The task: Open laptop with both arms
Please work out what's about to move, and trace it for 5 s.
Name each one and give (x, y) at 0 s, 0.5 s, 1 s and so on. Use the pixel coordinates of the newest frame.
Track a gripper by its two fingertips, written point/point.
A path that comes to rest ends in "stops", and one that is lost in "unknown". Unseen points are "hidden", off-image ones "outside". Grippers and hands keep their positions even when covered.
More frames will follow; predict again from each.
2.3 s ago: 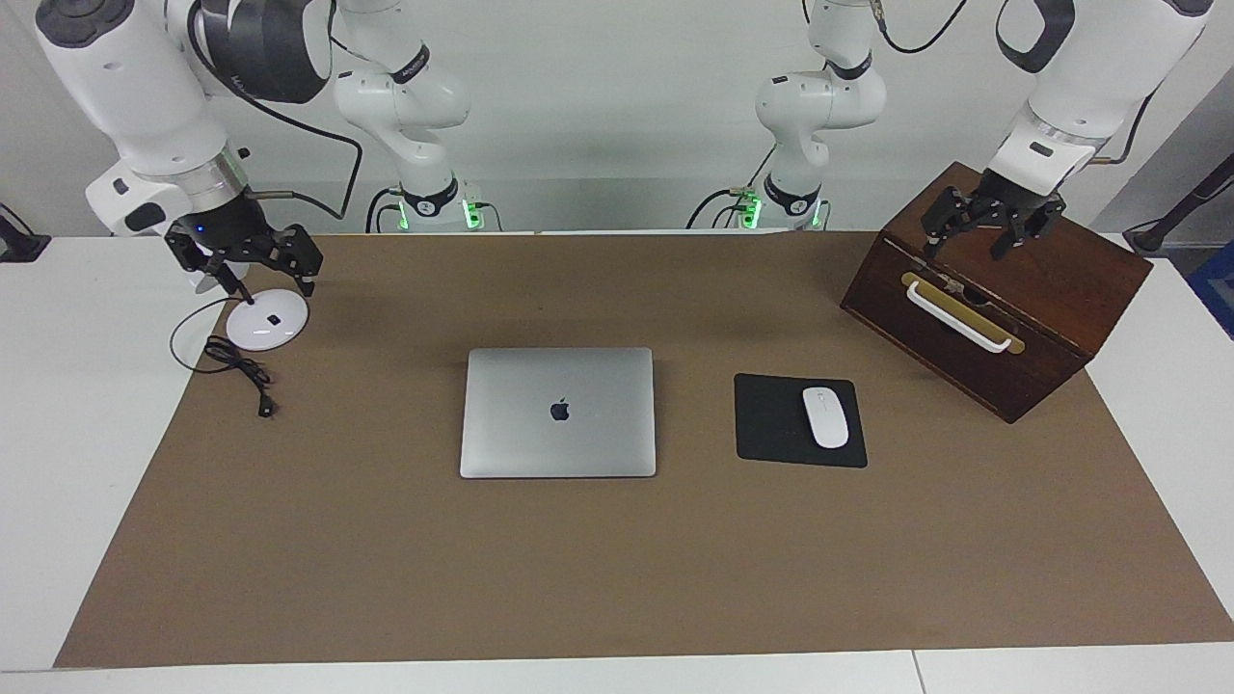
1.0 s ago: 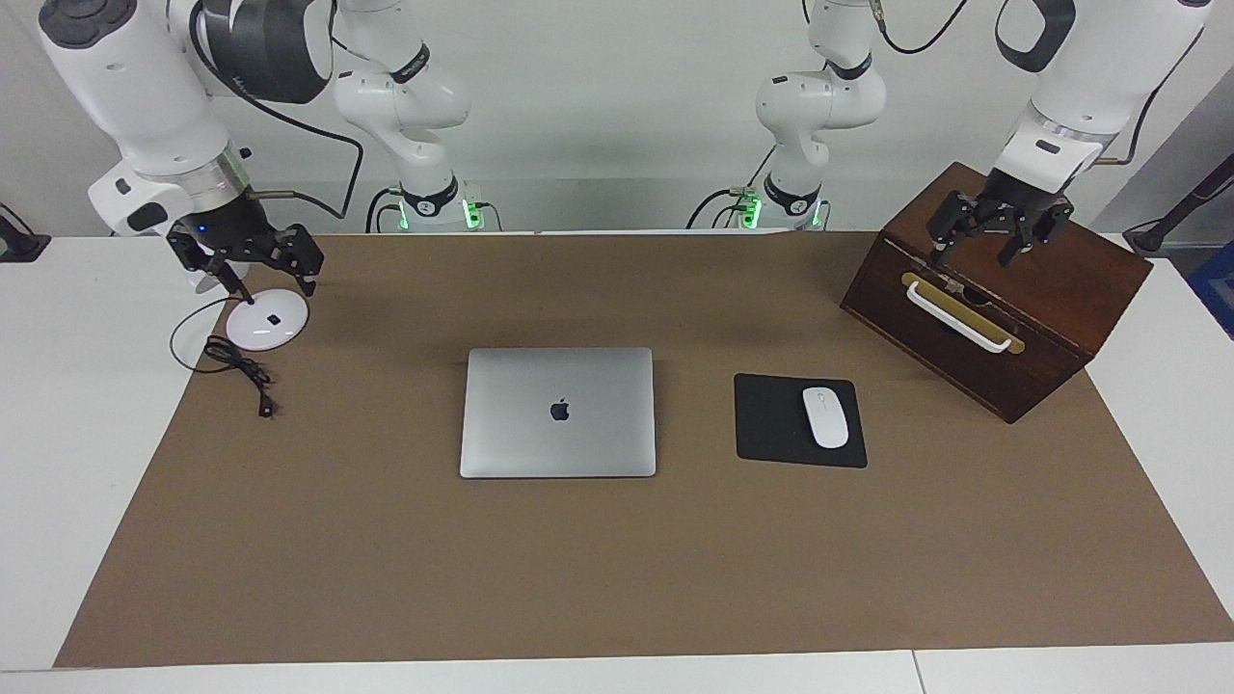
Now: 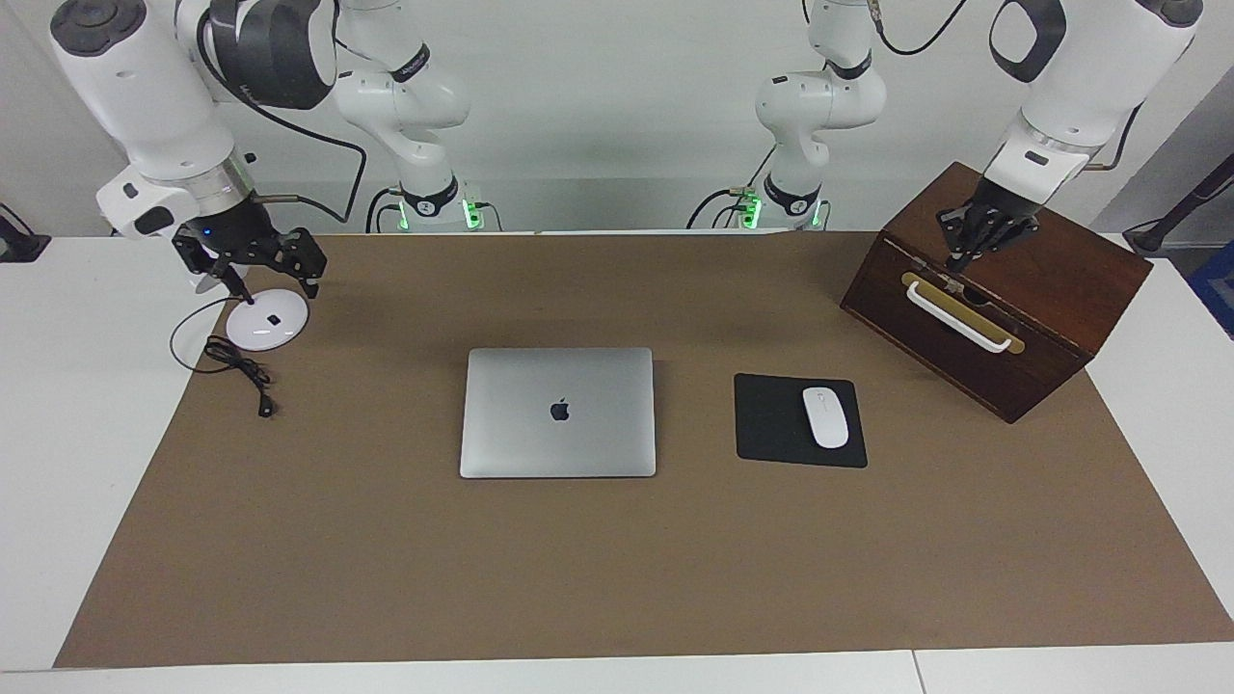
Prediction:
robot's left gripper: (954, 266)/(955, 266) (944, 276)/(944, 276) (866, 288)/(866, 288) (823, 300)/(823, 300) (762, 294)/(762, 295) (716, 290)/(716, 290) (679, 326)/(680, 326) (674, 337)/(675, 337) (654, 347)/(655, 347) (642, 351)/(642, 352) (637, 357)/(637, 358)
robot's right gripper: (241, 291)/(311, 294) (240, 292)/(310, 295) (242, 305)/(312, 307) (365, 366)/(417, 364) (524, 355)/(560, 350) (586, 328)/(615, 326) (590, 317)/(614, 317) (574, 326)/(595, 329) (564, 336)/(585, 341) stops

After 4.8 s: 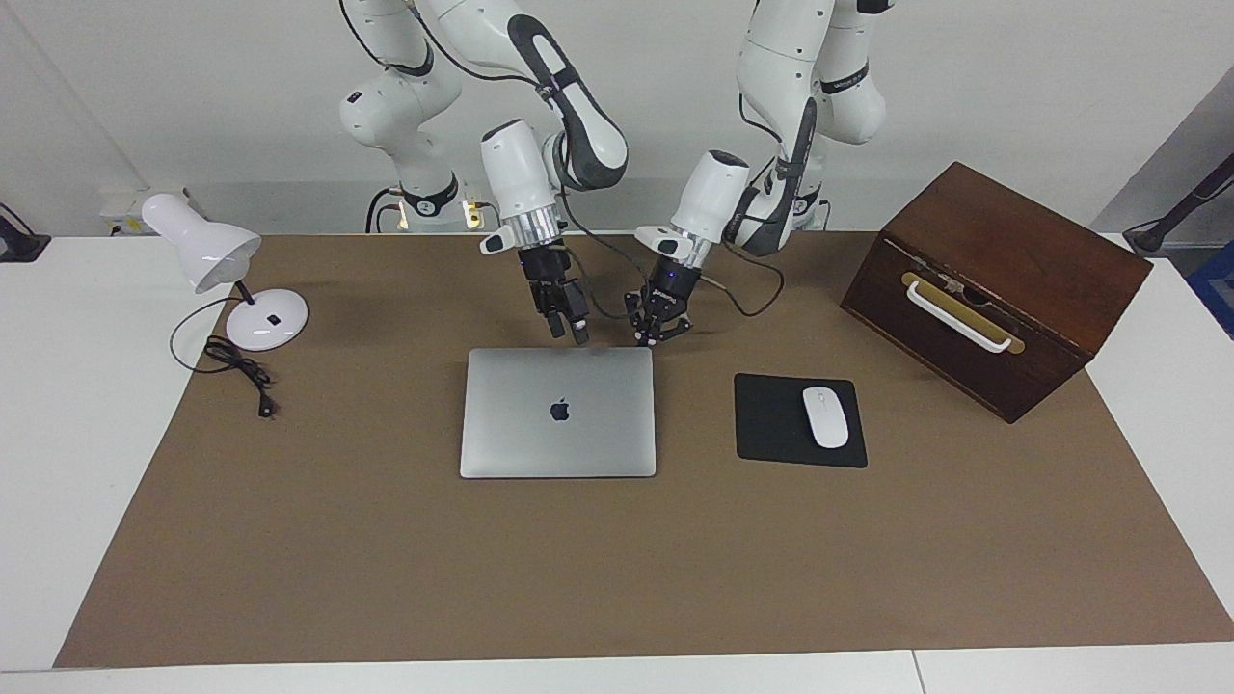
robot's right gripper: (560, 338)/(582, 344) (559, 339)/(581, 345) (557, 340)/(579, 346) (555, 341)/(577, 348) (554, 342)/(576, 348) (554, 343)/(576, 350) (556, 352)/(578, 358) (562, 349)/(585, 355) (558, 344)/(581, 352) (544, 355)/(566, 363) (548, 356)/(570, 364)

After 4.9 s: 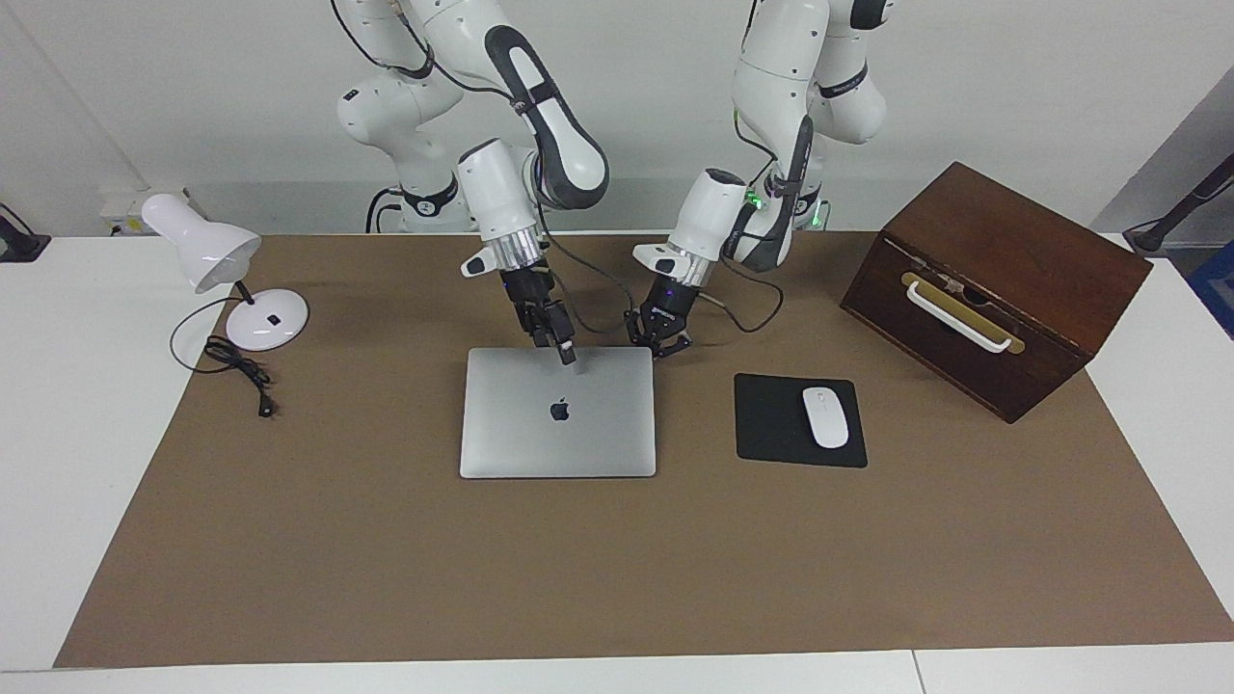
robot's right gripper: (547, 356)/(569, 364) (539, 365)/(564, 371) (538, 372)/(566, 376) (547, 369)/(577, 372) (559, 362)/(593, 362) (552, 358)/(590, 360) (535, 360)/(577, 363) (514, 364)/(558, 367) (494, 372)/(543, 376) (474, 378)/(528, 382) (461, 387)/(518, 391)

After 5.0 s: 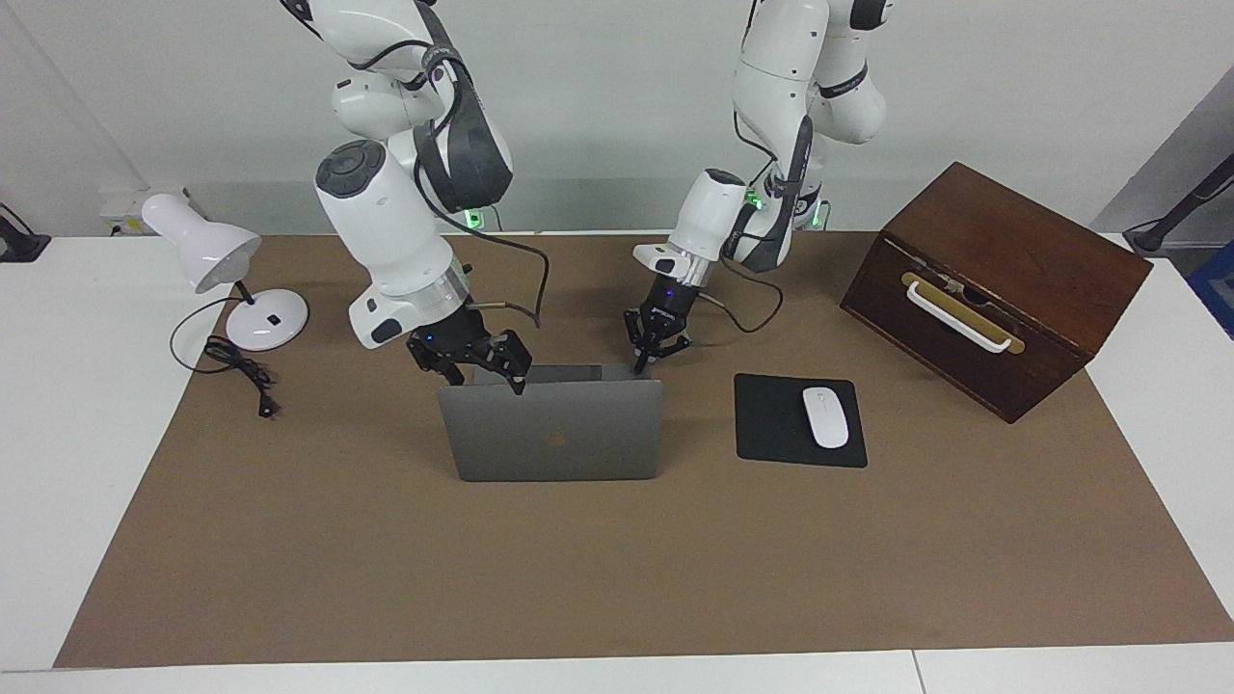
robot's left gripper: (638, 372)/(638, 373) (638, 372)/(638, 373) (638, 372)/(638, 373) (638, 372)/(638, 373) (638, 373)/(638, 373) (633, 376)/(633, 376) (631, 371)/(631, 371) (652, 350)/(653, 351) (694, 333)/(695, 333) (791, 312)/(792, 312) (845, 298)/(888, 300)
robot's right gripper: (462, 387)/(518, 390) (450, 391)/(507, 396) (435, 398)/(494, 403) (430, 404)/(490, 408) (353, 380)/(418, 380) (187, 341)/(265, 337) (186, 339)/(264, 334) (208, 334)/(283, 330) (212, 314)/(286, 310) stops

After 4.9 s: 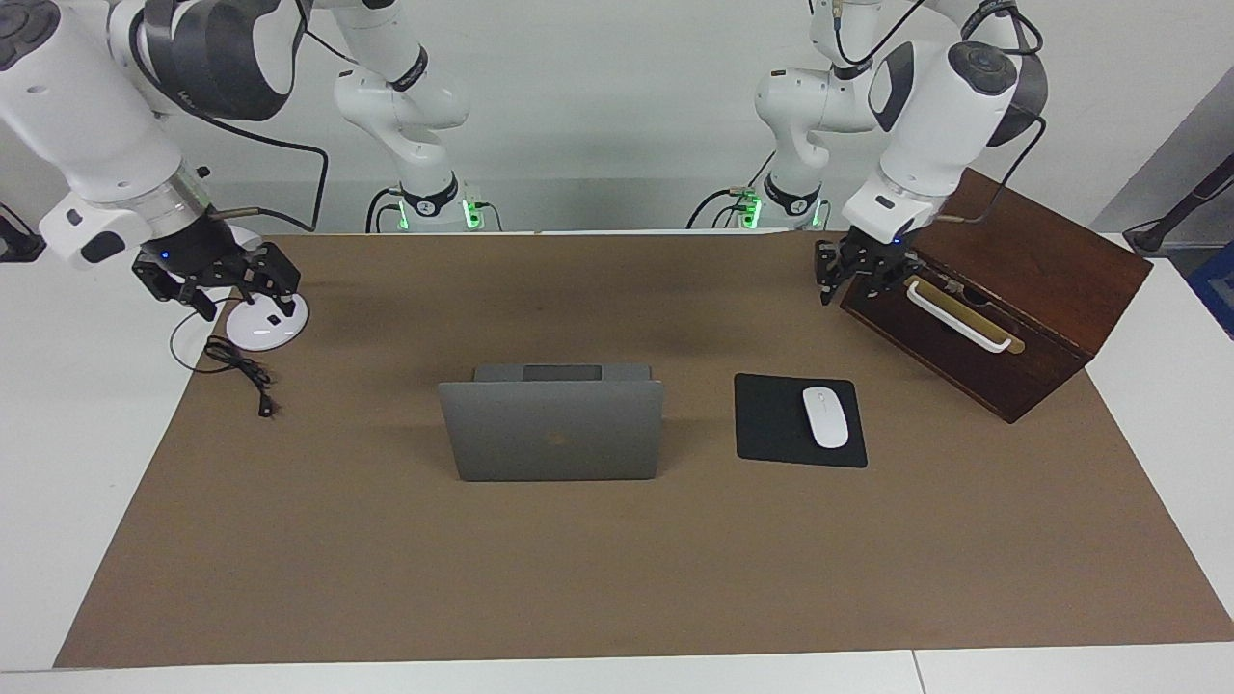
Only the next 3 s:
robot's left gripper: (828, 301)/(856, 304) (876, 284)/(935, 284) (909, 279)/(967, 275) (929, 271)/(991, 265) stops

